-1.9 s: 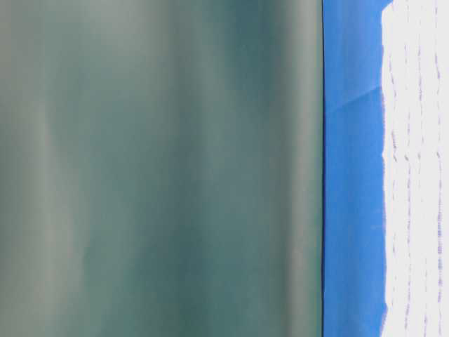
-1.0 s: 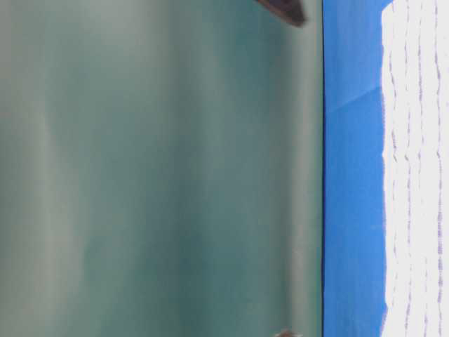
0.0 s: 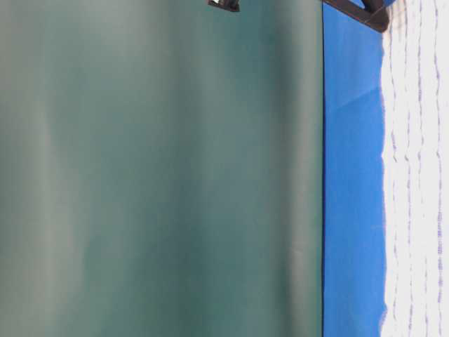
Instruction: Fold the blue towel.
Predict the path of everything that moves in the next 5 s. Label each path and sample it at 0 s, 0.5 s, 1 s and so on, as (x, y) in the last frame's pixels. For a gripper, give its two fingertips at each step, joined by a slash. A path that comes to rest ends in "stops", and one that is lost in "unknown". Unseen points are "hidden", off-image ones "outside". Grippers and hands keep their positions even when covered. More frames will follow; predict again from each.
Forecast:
white towel with blue stripes: (417, 168) (415, 170) (411, 172) (404, 165) (435, 75) (448, 39) (448, 39) (448, 73) (448, 132) (437, 170) (407, 173)
right gripper: (387, 27)/(384, 31) (373, 29)/(369, 32) (367, 29)/(363, 33) outside outside outside outside outside outside outside outside

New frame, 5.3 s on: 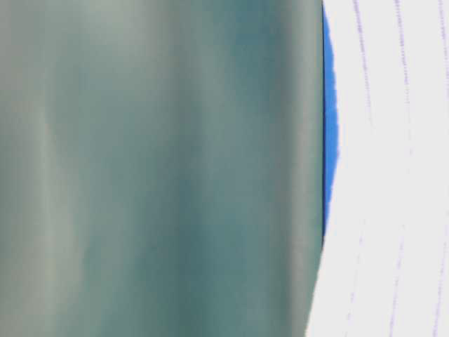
white towel with blue stripes: (388, 176) (378, 195) (368, 214) (363, 199) (358, 137) (358, 65) (380, 102) (396, 150) (400, 164) (400, 173) (400, 177)
right gripper: outside outside (263, 122)/(260, 126) (249, 144)/(245, 147) (245, 140)/(241, 144) (254, 120)/(250, 124) (274, 140)/(270, 143) (298, 170)/(294, 174) (331, 182)/(326, 186) (312, 168)/(308, 172) (293, 136)/(289, 141)
left gripper: outside outside (292, 277)/(282, 270) (298, 216)/(288, 210) (299, 109)/(288, 105) (306, 6)/(294, 3) (354, 65)/(343, 59) (387, 151)/(377, 145) (427, 180)/(414, 174) (391, 241)/(373, 230) (335, 273)/(317, 262)

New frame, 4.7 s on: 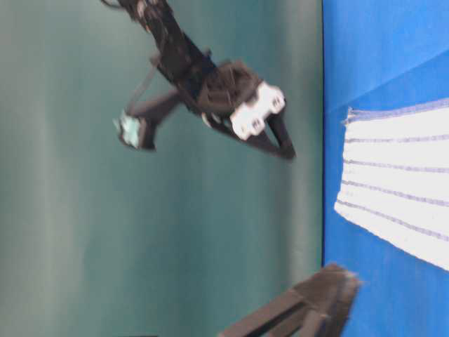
white towel with blue stripes: (400, 177) (400, 177) (400, 177) (400, 177) (400, 177) (399, 178) (391, 178) (386, 179) (398, 182) (418, 186) (423, 187)
right gripper: (293, 154)/(290, 158) (293, 124)/(289, 129) (293, 93)/(288, 100) (316, 116)/(312, 120) (357, 126)/(353, 132) (356, 130)/(353, 134) (336, 131)/(332, 135) (339, 135)/(334, 140) (363, 133)/(358, 138) (407, 125)/(402, 131) (430, 113)/(426, 120)
left gripper: (356, 279)/(335, 265) (321, 269)/(306, 259) (285, 258)/(276, 253) (310, 225)/(304, 222) (351, 210)/(344, 206) (352, 208)/(347, 204) (330, 205)/(325, 201) (324, 213)/(318, 209) (354, 224)/(347, 219) (404, 242)/(396, 236) (429, 266)/(423, 260)

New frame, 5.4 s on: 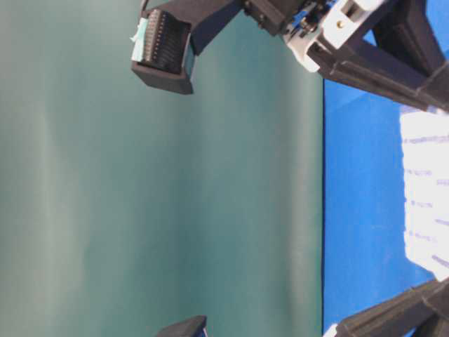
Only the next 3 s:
right gripper: (448, 104)/(445, 111) (412, 63)/(388, 98) outside outside outside outside outside
left gripper: (448, 284)/(444, 279) (395, 318)/(383, 291) outside outside outside outside outside

